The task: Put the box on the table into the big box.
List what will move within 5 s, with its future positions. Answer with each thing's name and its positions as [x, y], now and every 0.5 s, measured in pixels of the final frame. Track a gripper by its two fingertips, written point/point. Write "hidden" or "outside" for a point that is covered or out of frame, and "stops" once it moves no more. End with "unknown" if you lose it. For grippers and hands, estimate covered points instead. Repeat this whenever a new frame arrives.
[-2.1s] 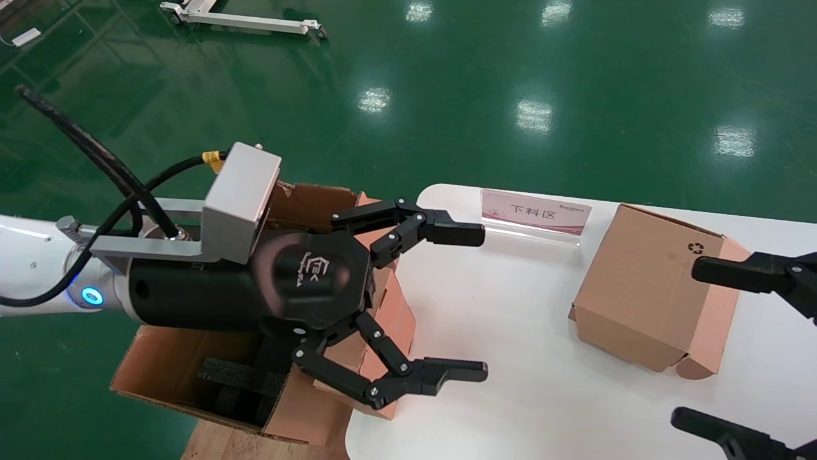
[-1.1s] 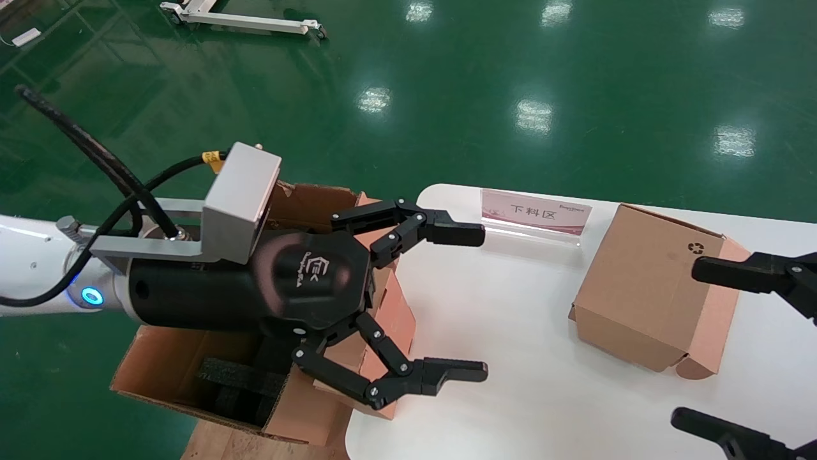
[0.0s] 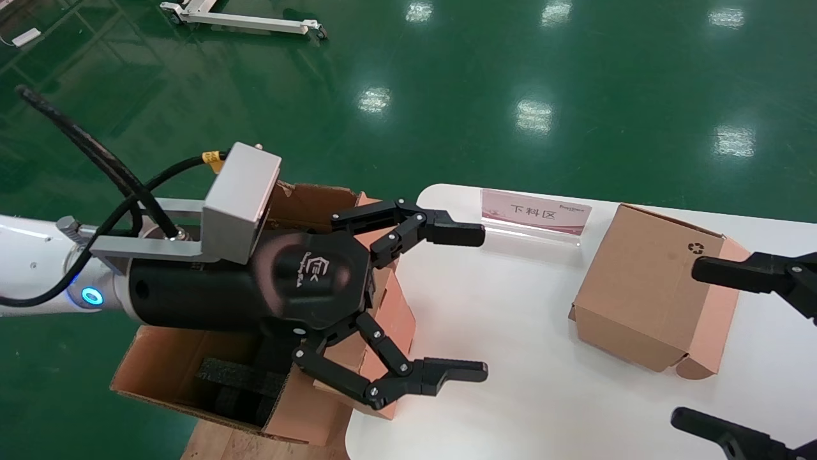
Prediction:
robot's left gripper: [471, 371]/[473, 253] [464, 337]/[457, 248] [423, 301]/[401, 262] [408, 265]/[382, 233] [388, 288]/[364, 250] [374, 324]/[348, 285] [382, 364]/[350, 328] [366, 380]/[329, 344] [357, 387]/[318, 350] [372, 379]/[331, 343] [381, 380]/[340, 344]

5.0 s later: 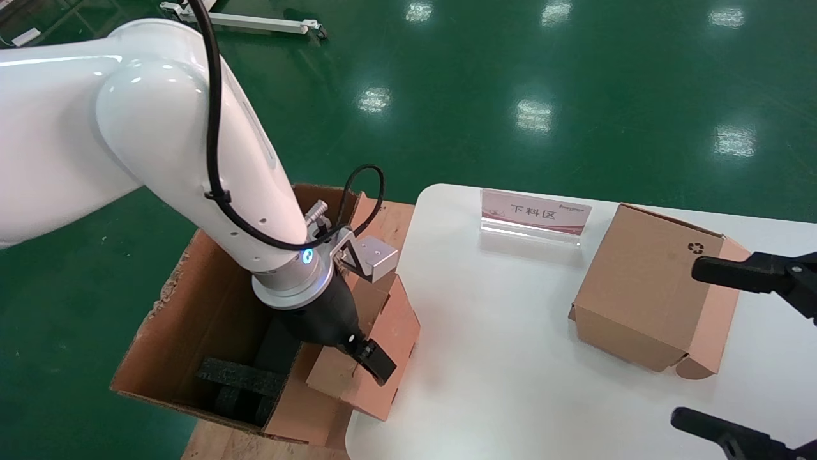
small flat cardboard box: [366, 344] [366, 344] [367, 344] [369, 342] [370, 319] [384, 240] [346, 83] [283, 110] [220, 136] [184, 164] [186, 194]
robot's left gripper: [381, 380]/[340, 344] [383, 381]/[341, 344] [381, 380]/[343, 346] [375, 374]/[350, 351] [373, 343]/[356, 330] [382, 249]/[368, 242] [342, 117]/[327, 111] [246, 33]/[228, 25] [200, 128]/[184, 118] [173, 190]/[158, 181] [163, 226]/[147, 218]
robot's right gripper: [778, 444]/[785, 296] [778, 444]/[785, 296] [774, 439]/[782, 298] [757, 414]/[765, 308] [742, 378]/[746, 330] [739, 357]/[740, 347] [739, 355]/[740, 349] [739, 361]/[741, 343] [746, 391]/[752, 321] [767, 429]/[775, 302] [777, 443]/[785, 296]

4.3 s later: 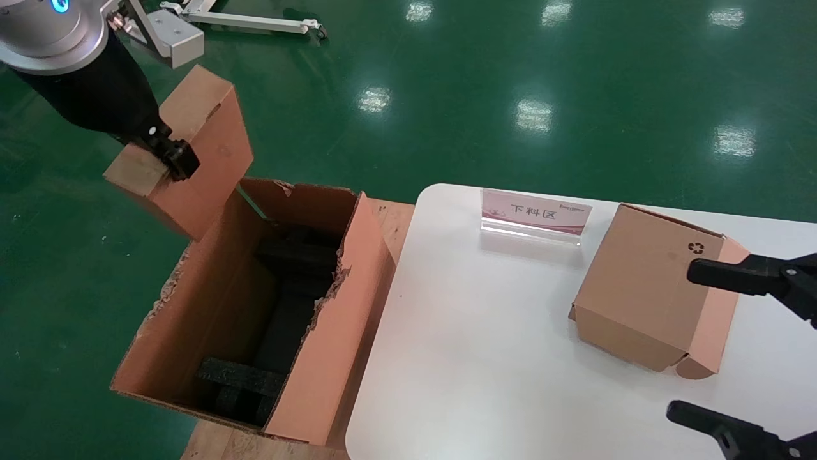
small flat cardboard box: [183, 152] [185, 182] [188, 213] [190, 243] [208, 255] [225, 262] [239, 250] [232, 258] [225, 265] [218, 272] [213, 279]
robot's left gripper: [182, 172]/[167, 163] [165, 212]/[149, 203] [168, 245]/[152, 237] [192, 251]/[177, 244] [210, 265]/[196, 260] [228, 266]/[215, 261] [236, 260]/[224, 256] [227, 269]/[216, 264] [225, 275]/[213, 270] [214, 286]/[202, 282] [202, 288]/[190, 283]
robot's right gripper: [757, 414]/[765, 309] [774, 439]/[782, 298] stops

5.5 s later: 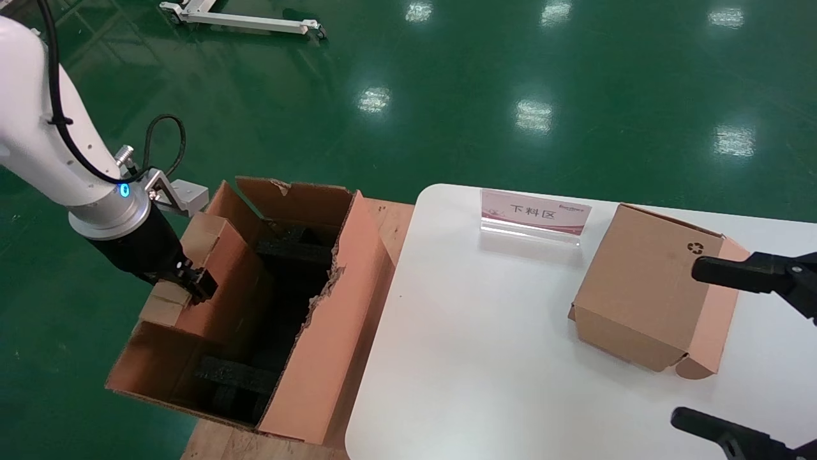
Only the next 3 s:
small flat cardboard box: [207, 285] [210, 292] [214, 300] [221, 302] [250, 326] [257, 332] [257, 332]
robot's left gripper: [200, 298]/[188, 294] [208, 311]/[196, 306] [209, 318]/[198, 313] [210, 320]/[196, 314] [219, 317]/[191, 307] [245, 254]/[205, 244] [258, 167]/[213, 162]

